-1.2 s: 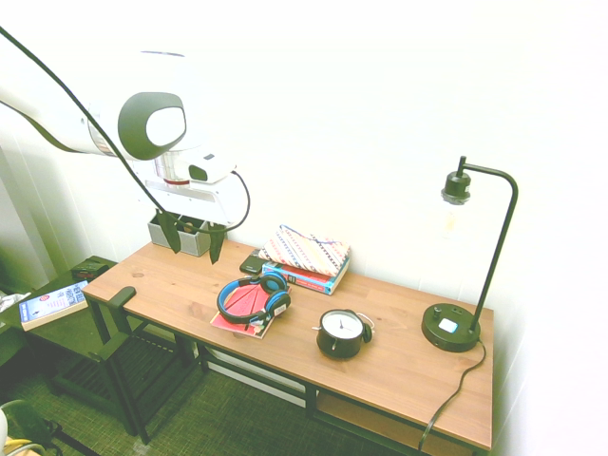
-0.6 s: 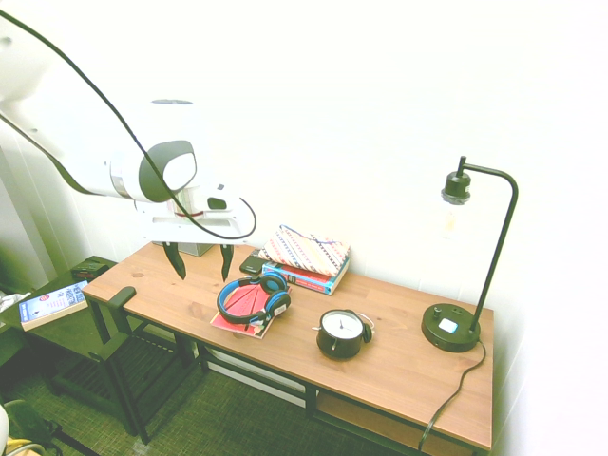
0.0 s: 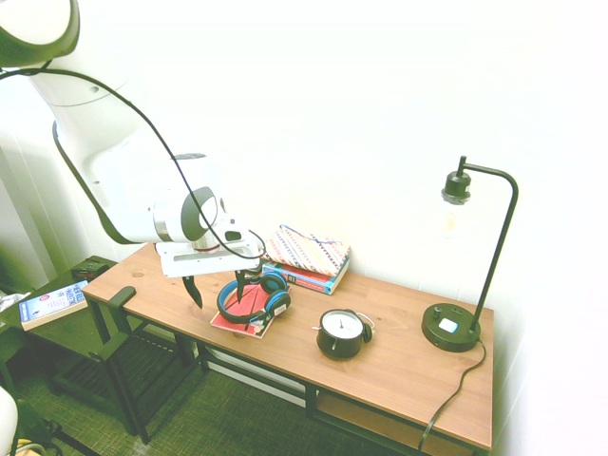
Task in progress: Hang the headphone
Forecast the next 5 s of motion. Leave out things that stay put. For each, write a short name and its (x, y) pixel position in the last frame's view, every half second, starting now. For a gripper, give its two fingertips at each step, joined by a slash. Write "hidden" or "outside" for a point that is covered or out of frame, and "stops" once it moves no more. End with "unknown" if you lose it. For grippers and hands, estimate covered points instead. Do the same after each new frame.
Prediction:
blue and black headphones: (255, 298) (255, 298) (255, 298) (255, 298) (256, 296) (209, 284) (155, 270) (130, 299) (109, 334) (102, 359) (118, 360)
gripper: (238, 299)/(203, 303) (245, 302)/(212, 306) (243, 301)/(214, 304) (228, 302)/(216, 304) (224, 298)/(223, 298) (205, 241)/(204, 241) (134, 243)/(134, 243) (88, 290)/(88, 290) (65, 329)/(64, 329) (93, 335)/(92, 335) (95, 341)/(95, 341)

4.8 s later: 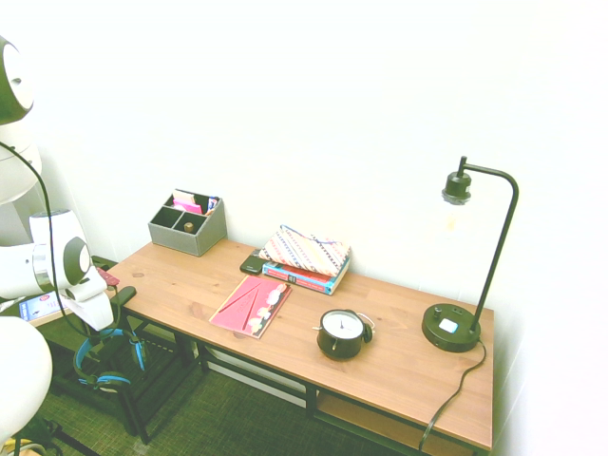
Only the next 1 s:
blue and black headphones: (112, 361) (126, 359) (127, 360)
gripper: (97, 340)/(97, 339) (97, 331)/(91, 326) (139, 277)/(122, 270)

